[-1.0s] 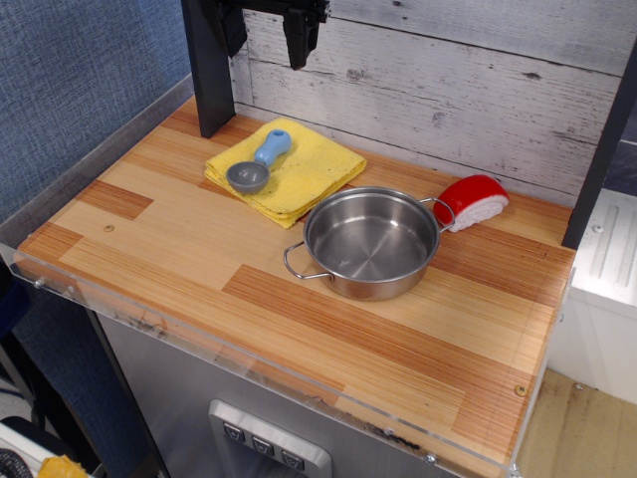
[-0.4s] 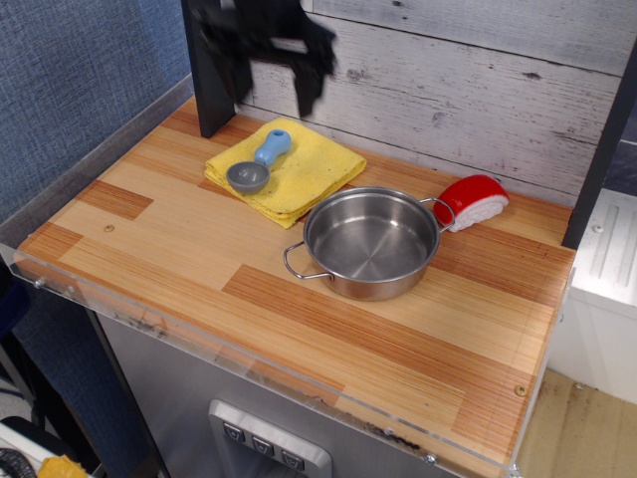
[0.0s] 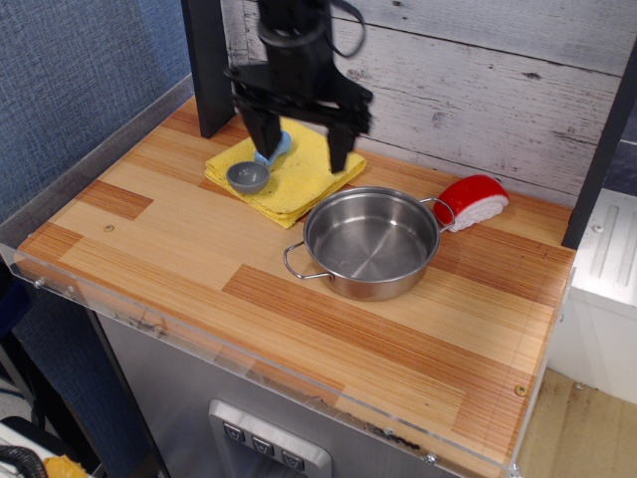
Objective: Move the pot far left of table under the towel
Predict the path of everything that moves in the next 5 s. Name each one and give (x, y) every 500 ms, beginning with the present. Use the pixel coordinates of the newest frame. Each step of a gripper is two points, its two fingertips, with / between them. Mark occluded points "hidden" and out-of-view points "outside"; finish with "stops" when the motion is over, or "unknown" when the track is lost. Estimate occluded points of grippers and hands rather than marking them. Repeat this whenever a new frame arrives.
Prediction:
steel pot with two handles: (371, 243) (371, 243) (371, 243) (371, 244) (375, 250) (384, 218) (277, 180) (201, 184) (162, 200) stops
black robot gripper: (268, 157)/(337, 172) (284, 208)/(354, 224) (287, 237)/(343, 250) (297, 250)/(325, 258) (307, 248)/(317, 253) (312, 222)/(324, 226) (211, 182)/(222, 186) (138, 188)/(149, 192) (104, 207)/(114, 210) (105, 218)/(116, 219) (92, 191)/(121, 195)

